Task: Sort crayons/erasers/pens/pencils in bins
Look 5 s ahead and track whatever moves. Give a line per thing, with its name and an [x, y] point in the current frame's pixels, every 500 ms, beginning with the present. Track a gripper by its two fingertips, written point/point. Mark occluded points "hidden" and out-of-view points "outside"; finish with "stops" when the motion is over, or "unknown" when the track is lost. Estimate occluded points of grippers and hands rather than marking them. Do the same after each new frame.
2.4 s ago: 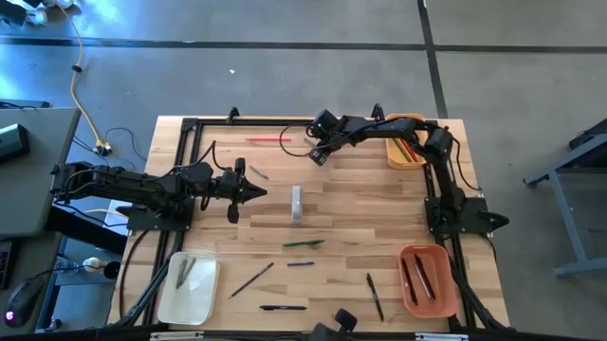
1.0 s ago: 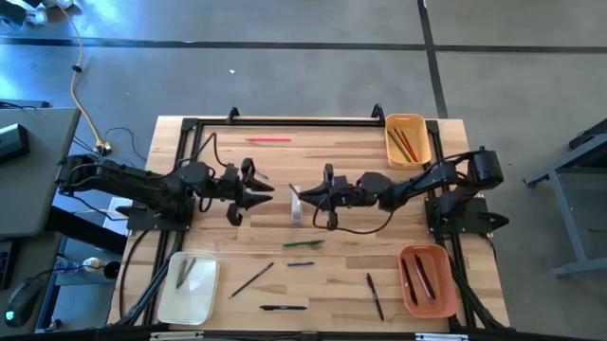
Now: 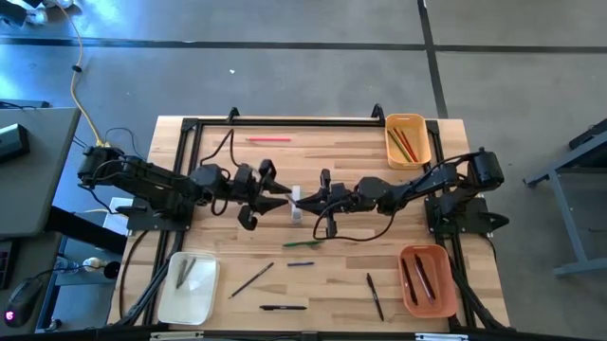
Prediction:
gray crayon: [292, 201] [293, 200] [293, 200] [280, 210] [267, 220] [257, 228] hidden hidden hidden hidden hidden
robot's left gripper: [291, 192]/[288, 201] [289, 196]/[289, 197] [289, 193]/[288, 193] [284, 192]/[284, 193] [274, 201]/[274, 201] [261, 221]/[261, 222] [239, 232]/[239, 232] [222, 252]/[222, 252] [202, 273]/[202, 273] [195, 280]/[195, 280] [194, 274]/[196, 280]
robot's right gripper: [297, 205]/[296, 204] [297, 205]/[296, 204] [297, 215]/[296, 203] [298, 216]/[299, 202] [302, 210]/[302, 207] [303, 210]/[303, 210] stops

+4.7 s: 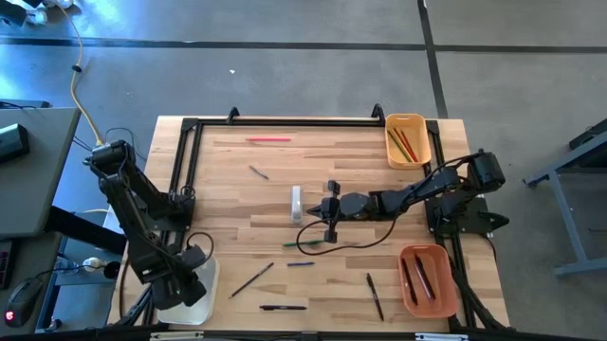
purple crayon: [301, 263] [301, 263] [301, 263] [301, 263] [301, 263] [301, 263] [301, 263] [301, 263] [299, 261] [293, 255] [286, 249]
robot's left gripper: [194, 279]/[196, 282] [205, 272]/[206, 276] [255, 262]/[255, 262] [274, 228]/[274, 228] [263, 201]/[263, 201] stops
robot's right gripper: [307, 212]/[307, 212] [307, 212]/[307, 212] [307, 212]/[307, 212] [307, 213]/[307, 213] [308, 219]/[308, 219] [310, 234]/[311, 230] [306, 264]/[307, 255] [311, 267]/[313, 258] [311, 261]/[311, 259] [308, 258]/[308, 257] [296, 251]/[296, 251]

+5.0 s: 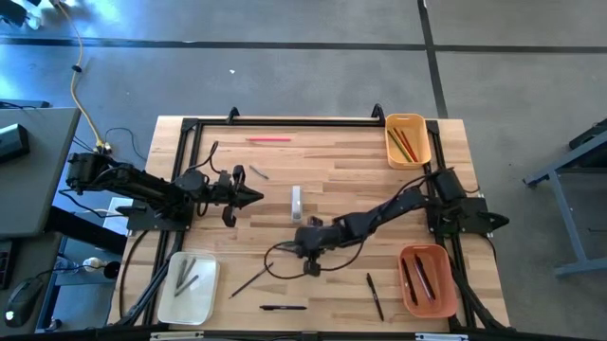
purple crayon: [286, 249] [277, 234] [268, 220] [269, 218] [274, 235] [271, 239] [265, 221] [260, 217] [255, 226] [250, 234] [225, 256]
robot's left gripper: [264, 197]/[264, 197] [265, 205]/[264, 207] [266, 206]/[262, 215] [267, 213]/[262, 223] [270, 218]/[267, 223] [269, 230]/[267, 235] [259, 225]/[259, 232] [260, 211]/[262, 218] [258, 218]/[258, 219] [255, 225]/[255, 226] [226, 258]/[226, 258]
robot's right gripper: [296, 251]/[296, 251] [284, 228]/[284, 228] [282, 221]/[282, 221] [282, 219]/[282, 219] [282, 218]/[282, 218] [283, 224]/[283, 224] [294, 224]/[294, 224] [294, 226]/[294, 226] [294, 222]/[294, 222] [299, 220]/[299, 220] [301, 221]/[301, 221]

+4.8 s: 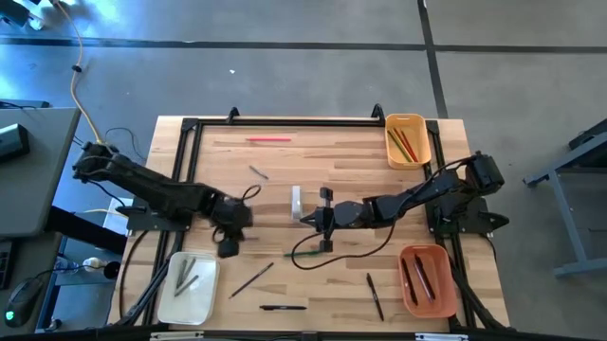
purple crayon: [247, 239] [193, 282] [192, 282] [195, 292] [201, 307] stops
dark pencil: [251, 280] [251, 280] [251, 280] [251, 280] [251, 280] [251, 280] [251, 280] [251, 280] [251, 280] [254, 277] [261, 272]
robot's left gripper: [244, 238]/[244, 239] [190, 283]/[190, 284] [185, 282]/[185, 283] [184, 280]/[184, 285] [212, 265]/[212, 267] [243, 254]/[243, 254] [252, 269]/[252, 272] [249, 274]/[251, 282] [250, 276]/[250, 278] [253, 274]/[253, 274] [260, 267]/[260, 267]
robot's right gripper: [301, 221]/[301, 221] [302, 222]/[302, 222] [302, 222]/[302, 222] [302, 222]/[302, 222] [302, 222]/[302, 222] [302, 221]/[302, 221] [303, 222]/[303, 222] [303, 226]/[303, 226] [303, 226]/[303, 226] [311, 225]/[311, 225] [319, 236]/[319, 236]

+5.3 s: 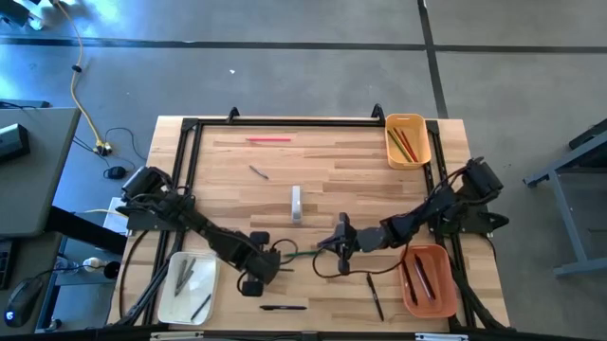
dark pencil: [267, 268] [274, 267] [276, 267] [279, 266] [281, 266] [282, 266] [298, 255] [336, 226] [396, 174] [402, 152] [403, 144]
robot's left gripper: [267, 268]/[267, 268] [273, 268]/[273, 268] [275, 267]/[275, 268] [278, 267]/[278, 267] [279, 266]/[279, 266] [278, 262]/[277, 263] [277, 238]/[277, 238] [266, 203]/[266, 203] [264, 189]/[264, 189] stops
robot's right gripper: [317, 246]/[317, 246] [306, 273]/[306, 262] [300, 274]/[301, 264] [302, 273]/[303, 264] [302, 270]/[302, 266] [302, 269]/[302, 268] [302, 262]/[302, 261] [328, 224]/[329, 223] [395, 167]/[396, 167] [409, 154]/[409, 154] [413, 148]/[413, 148]

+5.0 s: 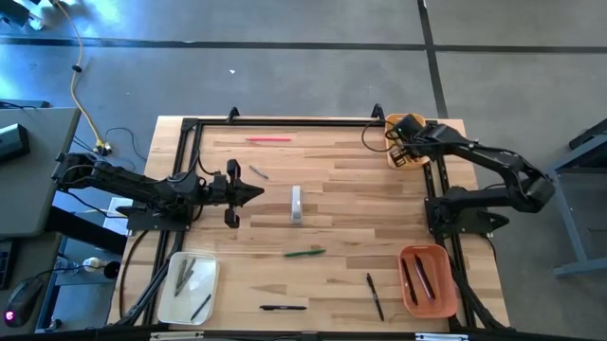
black pen: [375, 296] [375, 296] [375, 296] [375, 296] [375, 296] [375, 296] [374, 297] [375, 295] [399, 276] [422, 275] [424, 277]
robot's right gripper: [413, 148]/[413, 148] [412, 155]/[420, 151] [381, 161]/[381, 161] [350, 215]/[350, 215] [358, 273]/[358, 273] [367, 285]/[375, 283] [366, 285]/[373, 283] [365, 286]/[368, 285] [381, 270]/[382, 270] [415, 259]/[416, 259] [410, 262]/[412, 262]

